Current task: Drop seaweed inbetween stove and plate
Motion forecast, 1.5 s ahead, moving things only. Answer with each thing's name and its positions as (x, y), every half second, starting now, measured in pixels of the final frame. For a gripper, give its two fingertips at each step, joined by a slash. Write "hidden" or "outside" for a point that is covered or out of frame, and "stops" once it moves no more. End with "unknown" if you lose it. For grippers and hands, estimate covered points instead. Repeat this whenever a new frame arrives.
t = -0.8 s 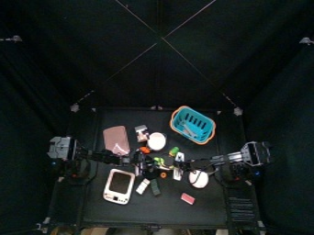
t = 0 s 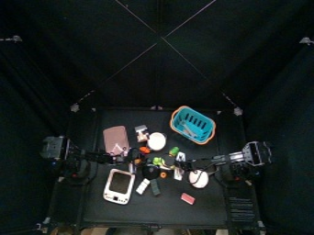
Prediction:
left gripper: (144, 168)/(145, 158) (133, 169)/(135, 159) (126, 170)/(128, 160) (126, 169)/(126, 159)

